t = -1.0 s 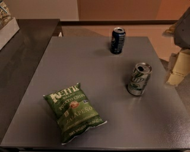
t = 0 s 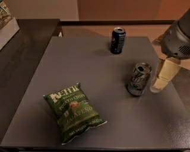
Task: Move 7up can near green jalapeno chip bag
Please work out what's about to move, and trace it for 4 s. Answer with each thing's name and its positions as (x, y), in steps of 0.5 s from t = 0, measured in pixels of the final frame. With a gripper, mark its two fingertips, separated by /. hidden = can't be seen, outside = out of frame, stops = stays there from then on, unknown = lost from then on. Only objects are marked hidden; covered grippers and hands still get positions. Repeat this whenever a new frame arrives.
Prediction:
silver and green 7up can: (139, 79) (139, 79) (139, 79) (137, 79) (132, 78) (118, 82) (111, 85) (107, 87) (104, 89)
robot gripper: (154, 90)/(153, 43) (149, 94)/(147, 50) (144, 95)/(142, 59) (137, 87)/(136, 70) (133, 85)/(132, 69) (120, 90)/(118, 73) (113, 93)/(110, 76) (109, 95)/(106, 77) (105, 97)/(102, 79)

